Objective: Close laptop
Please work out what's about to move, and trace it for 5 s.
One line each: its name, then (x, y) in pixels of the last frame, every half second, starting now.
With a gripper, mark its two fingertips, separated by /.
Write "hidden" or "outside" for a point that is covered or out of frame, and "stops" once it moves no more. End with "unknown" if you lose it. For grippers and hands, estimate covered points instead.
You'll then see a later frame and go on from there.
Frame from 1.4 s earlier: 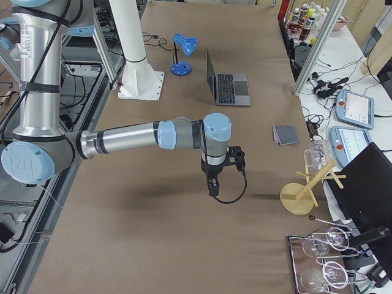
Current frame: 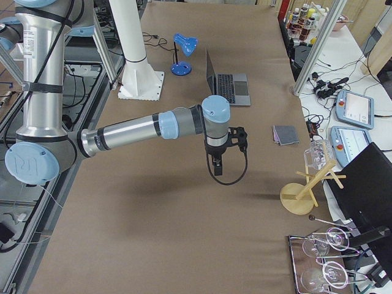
left gripper: (219, 176)/(219, 173) (210, 137)/(210, 134) (202, 98)/(202, 95) (196, 82)/(196, 80) (192, 77)/(192, 74) (196, 77)/(196, 75) (200, 78)/(200, 75) (205, 79)/(205, 76) (217, 81)/(217, 78) (229, 83)/(229, 81) (240, 86)/(240, 84)
right gripper: outside outside (205, 24)/(205, 21) (204, 31)/(204, 29) (203, 41)/(203, 39) (204, 44)/(204, 42) (205, 47)/(205, 44) (206, 49)/(206, 47) (216, 52)/(216, 49) (226, 54)/(226, 52) (235, 57)/(235, 55)

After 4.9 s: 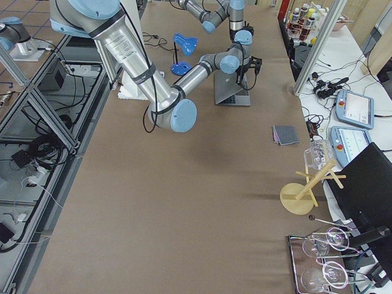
left gripper: (239, 85)/(239, 83) (242, 90)/(242, 88) (246, 95)/(246, 93) (248, 98)/(248, 96) (250, 101)/(250, 98) (247, 115)/(247, 112) (236, 147)/(236, 144) (226, 178)/(226, 175) (223, 190)/(223, 187) (222, 192)/(222, 189) (219, 185)/(219, 182)
right gripper: (235, 56)/(235, 54) (237, 62)/(237, 60) (240, 69)/(240, 66) (241, 64)/(241, 61) (241, 54)/(241, 52) (241, 48)/(241, 46) outside outside outside outside outside

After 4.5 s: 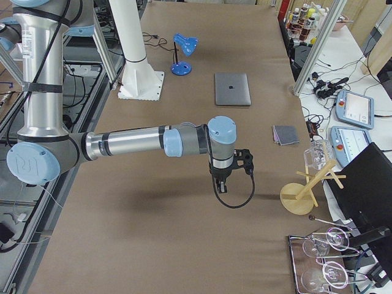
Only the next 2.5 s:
left gripper: (222, 193)/(222, 190) (219, 186)/(219, 182) stops

